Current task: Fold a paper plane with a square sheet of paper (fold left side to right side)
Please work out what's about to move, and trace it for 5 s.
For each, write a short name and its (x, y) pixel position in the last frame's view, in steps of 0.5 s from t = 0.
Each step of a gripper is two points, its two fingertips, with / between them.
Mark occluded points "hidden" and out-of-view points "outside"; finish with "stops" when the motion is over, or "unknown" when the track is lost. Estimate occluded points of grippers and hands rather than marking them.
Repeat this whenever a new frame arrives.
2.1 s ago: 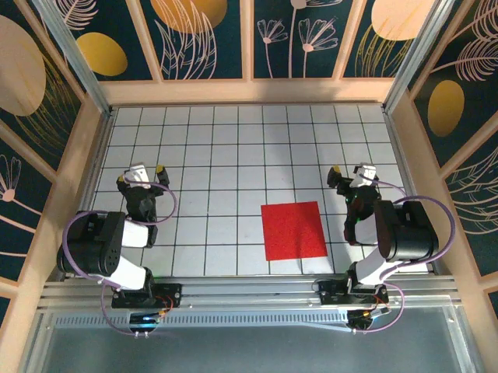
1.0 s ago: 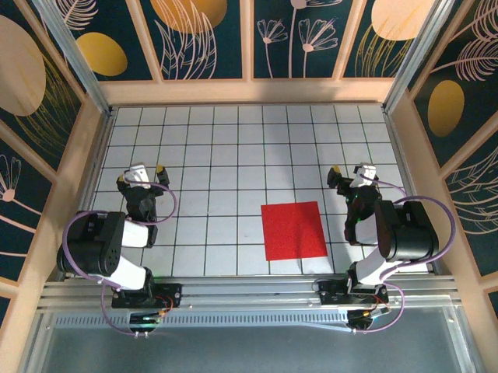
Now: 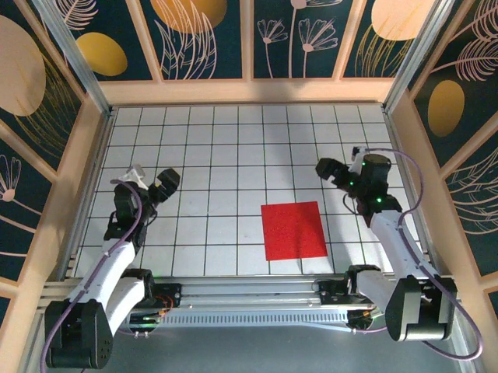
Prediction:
red square paper: (293, 231) (293, 231) (292, 230) (282, 226) (266, 208) (262, 204) stops
robot's left gripper: (158, 184)/(174, 171) (184, 202)/(197, 189) (187, 205)/(201, 192) (187, 204)/(202, 191) (187, 200)/(201, 186) (206, 198)/(217, 190) (237, 206)/(245, 202) (237, 210)/(245, 206) stops
robot's right gripper: (319, 163)/(337, 172) (282, 197)/(301, 203) (274, 203)/(294, 208) (265, 202)/(283, 208) (248, 182)/(266, 189) (249, 176)/(269, 181) (266, 173)/(290, 175) (263, 178)/(287, 178) (261, 181)/(286, 181) (259, 184)/(283, 183) (255, 194)/(274, 191)

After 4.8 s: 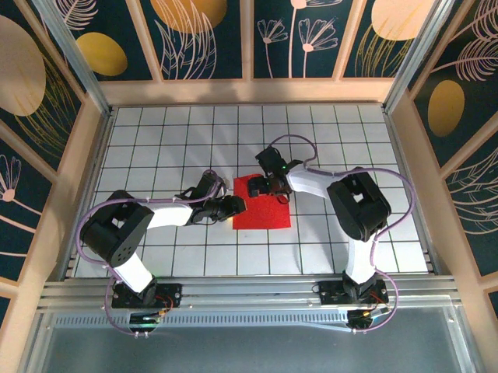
red square paper: (261, 203) (258, 204) (261, 201) (280, 183) (274, 184) (267, 177) (267, 176) (266, 195) (257, 207) stops
robot's left gripper: (236, 212)/(244, 208) (235, 210)/(245, 205) (214, 197)/(228, 188) (209, 171)/(221, 171) (231, 163)/(237, 172) (246, 170)/(248, 177) (247, 174)/(247, 174) (243, 199)/(243, 199) (234, 209)/(234, 209) (228, 205)/(228, 205) (231, 201)/(237, 201)
robot's right gripper: (254, 191)/(276, 189) (255, 196)/(270, 193) (257, 193)/(265, 193) (271, 168)/(276, 167) (264, 169)/(265, 167) (261, 158)/(262, 156) (265, 152)/(272, 149) (281, 170)/(294, 173) (276, 198)/(278, 199) (273, 198)/(275, 199) (272, 203)/(274, 203)

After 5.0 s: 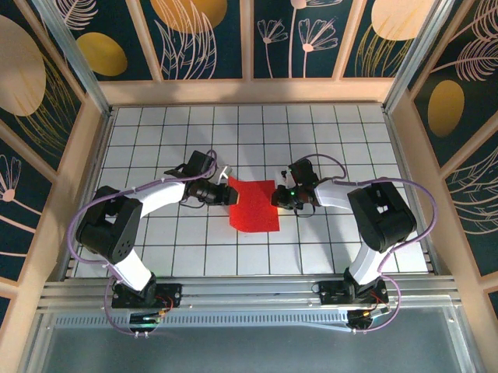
robot's left gripper: (231, 201)/(238, 201) (243, 195)/(252, 194) (249, 200)/(259, 199) (254, 197)/(255, 197) (254, 198)/(255, 198) (255, 198)/(255, 198) (254, 199)/(255, 199) (241, 188)/(251, 187) (245, 203)/(255, 201) (250, 202)/(259, 200) (250, 203)/(259, 202)
robot's right gripper: (272, 203)/(274, 203) (272, 203)/(274, 204) (272, 204)/(274, 204) (271, 202)/(273, 203) (268, 191)/(276, 195) (261, 196)/(267, 200) (261, 196)/(261, 196) (269, 198)/(269, 198) (273, 202)/(273, 202) (272, 202)/(273, 202) (282, 190)/(292, 194)

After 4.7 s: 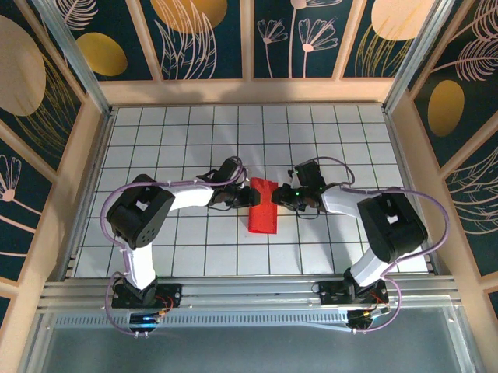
robot's right gripper: (272, 200)/(278, 202) (287, 187)/(297, 190) (289, 189)/(299, 193) (288, 193)/(298, 196) (288, 192)/(298, 196) (288, 192)/(298, 196) (287, 193)/(296, 197) (284, 196)/(293, 199) (279, 198)/(288, 201) (278, 199)/(285, 202) (273, 204)/(273, 204)

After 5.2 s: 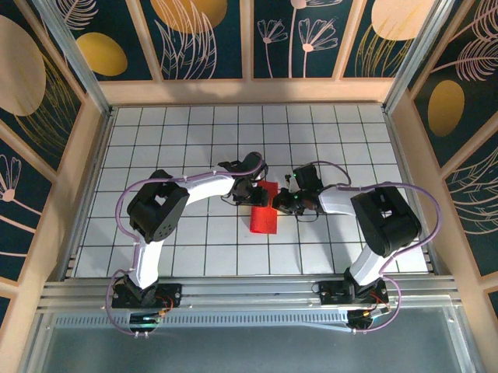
robot's left gripper: (250, 204)/(263, 205) (249, 202)/(265, 204) (250, 187)/(258, 187) (257, 202)/(258, 202) (253, 206)/(253, 206) (238, 206)/(238, 206) (257, 205)/(257, 205) (255, 208)/(255, 208) stops
robot's right gripper: (272, 206)/(272, 207) (273, 207)/(273, 207) (273, 207)/(273, 207) (273, 207)/(273, 207) (272, 207)/(273, 207) (272, 207)/(273, 207) (272, 207)/(273, 207) (272, 207)/(272, 207) (270, 203)/(271, 203) (260, 197)/(260, 197) (261, 199)/(261, 199)

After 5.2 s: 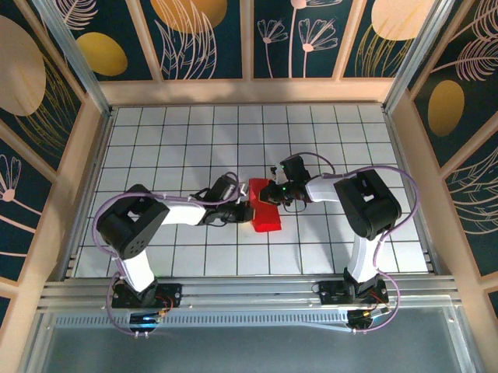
robot's left gripper: (253, 216)/(253, 216) (244, 218)/(245, 218) (258, 215)/(258, 215) (258, 220)/(259, 220) (253, 237)/(253, 237) (248, 208)/(248, 208) (253, 214)/(253, 214) (256, 215)/(256, 215) (257, 215)/(257, 215) (257, 214)/(258, 214) (256, 205)/(257, 205)
robot's right gripper: (260, 199)/(261, 199) (260, 199)/(261, 199) (260, 199)/(261, 199) (260, 199)/(261, 199) (260, 199)/(261, 200) (260, 200)/(261, 200) (260, 199)/(260, 200) (260, 196)/(262, 197) (269, 198)/(270, 198) (270, 216)/(270, 216) (270, 216)/(270, 216)

